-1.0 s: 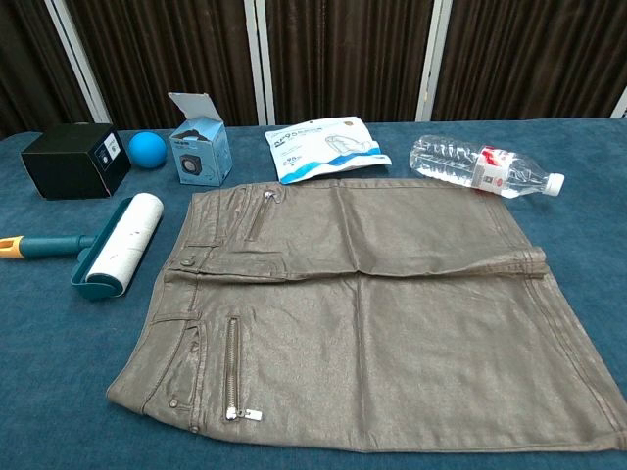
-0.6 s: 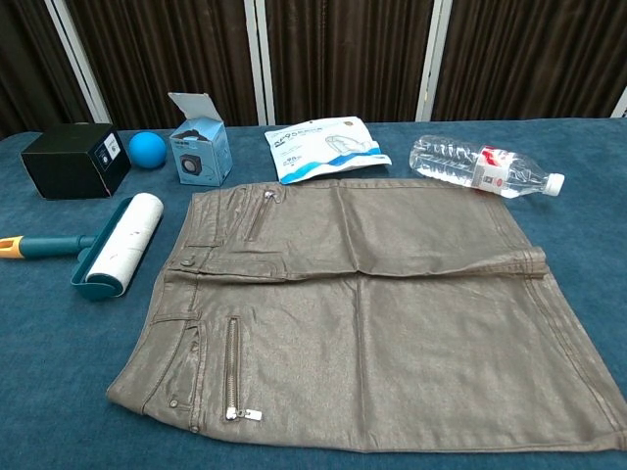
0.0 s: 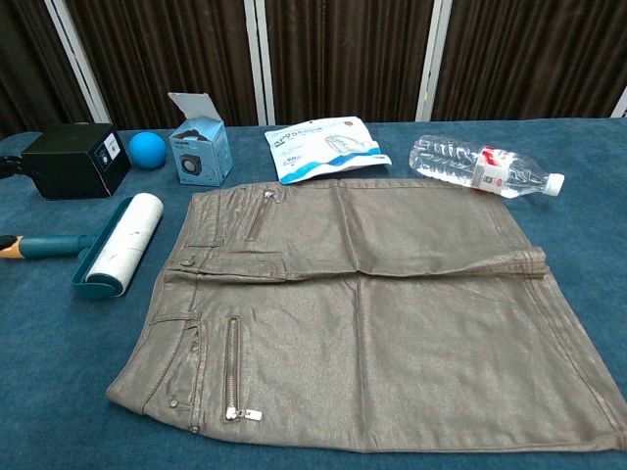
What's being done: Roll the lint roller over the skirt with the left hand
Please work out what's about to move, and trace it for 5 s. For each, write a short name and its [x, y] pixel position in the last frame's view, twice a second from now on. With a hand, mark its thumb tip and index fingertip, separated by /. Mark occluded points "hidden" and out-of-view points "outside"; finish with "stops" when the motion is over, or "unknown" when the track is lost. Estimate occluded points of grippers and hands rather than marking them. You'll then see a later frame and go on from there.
teal lint roller: [98, 247] [98, 247] [98, 247] [98, 247] [97, 246] [135, 215] [183, 222] [240, 253] [287, 271] [266, 267] [218, 251]
left robot hand: [16, 239]/[43, 177] [55, 251]/[79, 207] [63, 262]/[93, 227] [64, 263]/[87, 238] [65, 263]/[83, 242] [100, 221]/[114, 200] [147, 211]/[166, 199] [207, 235]/[224, 224] [252, 250]/[269, 238] [230, 250]/[250, 238] [183, 237]/[203, 224]

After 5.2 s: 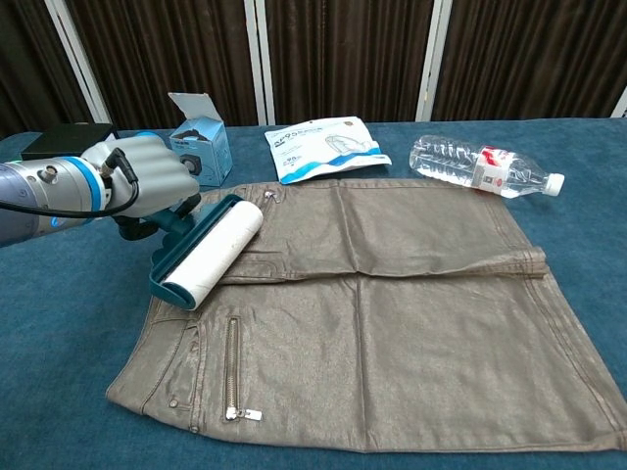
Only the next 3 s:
teal lint roller: [191, 241] [267, 271] [345, 306] [313, 292] [204, 250] [133, 241] [96, 245]
left robot hand: [158, 228]/[177, 215] [233, 257]/[255, 245] [306, 291]/[331, 282] [275, 277]/[298, 268] [170, 238]/[191, 227] [93, 236]/[120, 218] [29, 254]/[87, 211]

